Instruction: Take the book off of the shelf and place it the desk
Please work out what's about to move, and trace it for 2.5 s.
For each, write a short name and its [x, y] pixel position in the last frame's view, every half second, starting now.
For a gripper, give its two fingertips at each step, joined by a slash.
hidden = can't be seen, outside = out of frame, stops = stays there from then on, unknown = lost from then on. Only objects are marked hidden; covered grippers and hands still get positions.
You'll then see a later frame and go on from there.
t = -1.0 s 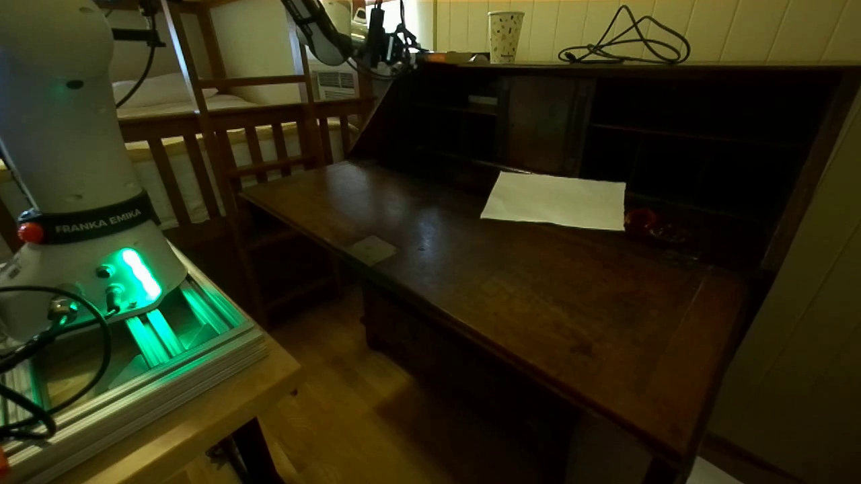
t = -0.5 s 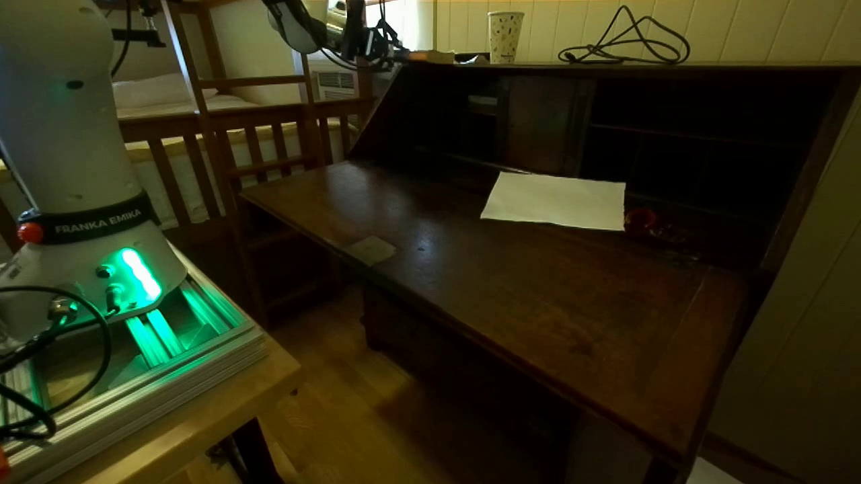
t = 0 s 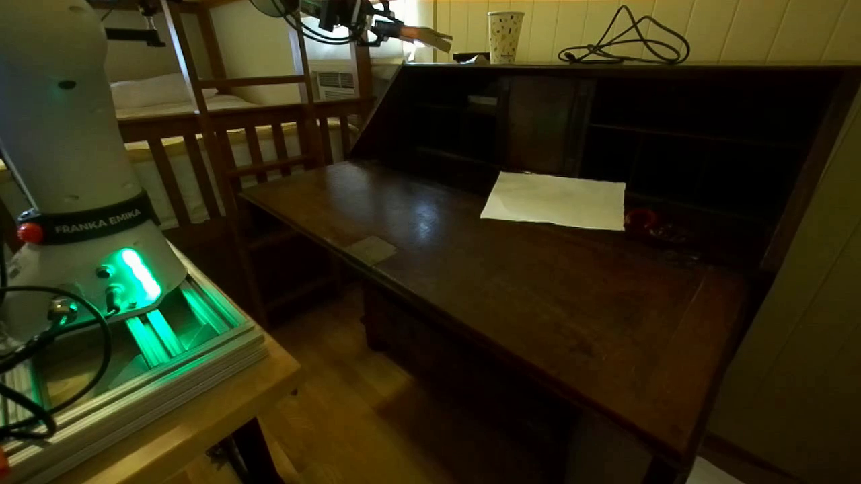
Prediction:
paperback book: [422, 36] [426, 67] [430, 98] [433, 127] [433, 151] [433, 174]
gripper: [403, 23]/[399, 36] [401, 36]/[398, 49] [406, 68]/[402, 81] [419, 118]/[413, 129] [430, 146]/[422, 155] [429, 144]/[408, 163]

